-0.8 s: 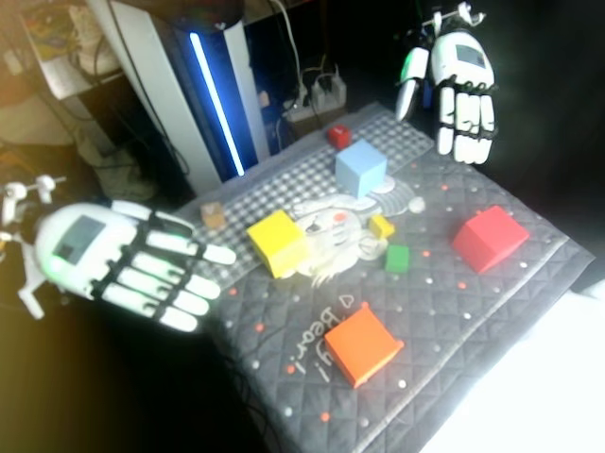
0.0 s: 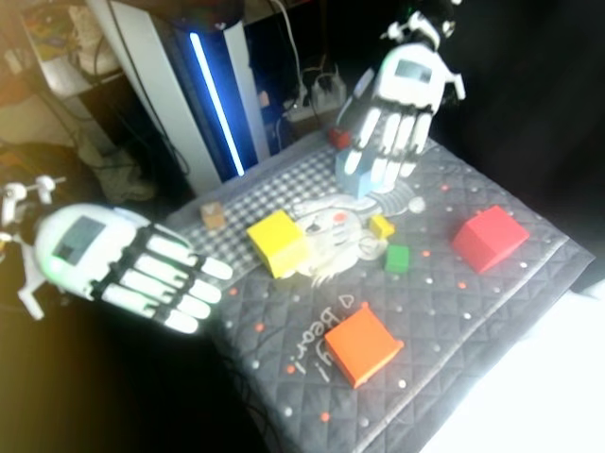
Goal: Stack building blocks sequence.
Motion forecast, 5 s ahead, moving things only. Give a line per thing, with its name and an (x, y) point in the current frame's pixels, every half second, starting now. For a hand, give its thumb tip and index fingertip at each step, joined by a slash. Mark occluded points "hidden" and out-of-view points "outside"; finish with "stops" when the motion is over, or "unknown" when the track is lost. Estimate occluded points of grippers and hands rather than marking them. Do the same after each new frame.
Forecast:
light blue cube: (361, 169) (388, 162) (416, 154) (450, 155) (499, 185) (505, 204) (503, 213) (503, 218) (506, 225) stops
left robot hand: (192, 248)/(231, 274) (192, 249)/(230, 275) (192, 249)/(230, 276) (192, 249)/(230, 277) (193, 250)/(232, 277) (194, 249)/(233, 276) (195, 249)/(233, 276) (195, 249)/(234, 277) (197, 247)/(236, 271) (212, 219)/(253, 227) (254, 193)/(300, 183)
right robot hand: (337, 123)/(349, 172) (364, 124)/(385, 170) (391, 125)/(422, 168) (423, 132)/(468, 174) (466, 165)/(536, 209) (472, 187)/(539, 233) (471, 193)/(534, 244) (466, 194)/(539, 248) (453, 179)/(551, 223) (424, 142)/(511, 156) (389, 115)/(449, 118)

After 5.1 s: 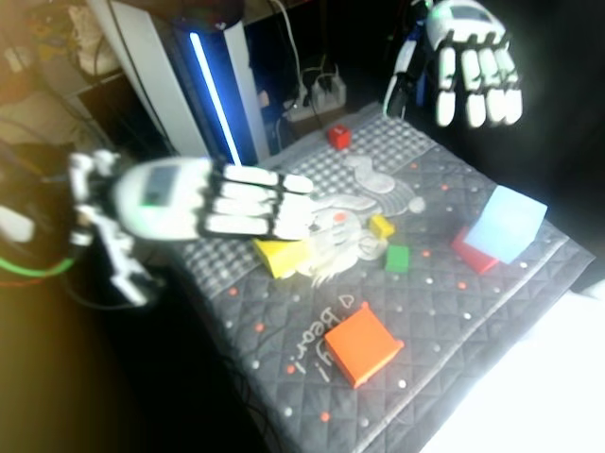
large yellow cube: (279, 243) (279, 243) (279, 243) (278, 245) (289, 242) (348, 285) (355, 325) (358, 331) (364, 330) (365, 338) (365, 340)
left robot hand: (264, 197)/(312, 187) (269, 200)/(323, 184) (270, 222)/(333, 220) (261, 231)/(315, 232) (265, 229)/(320, 219) (320, 264)/(396, 277) (328, 304)/(406, 340) (332, 311)/(408, 350) (339, 309)/(412, 346) (346, 304)/(446, 335) (356, 286)/(459, 294)
right robot hand: (388, 115)/(443, 125) (383, 125)/(435, 143) (383, 126)/(435, 145) (385, 128)/(436, 145) (385, 128)/(436, 147) (384, 130)/(436, 153) stops

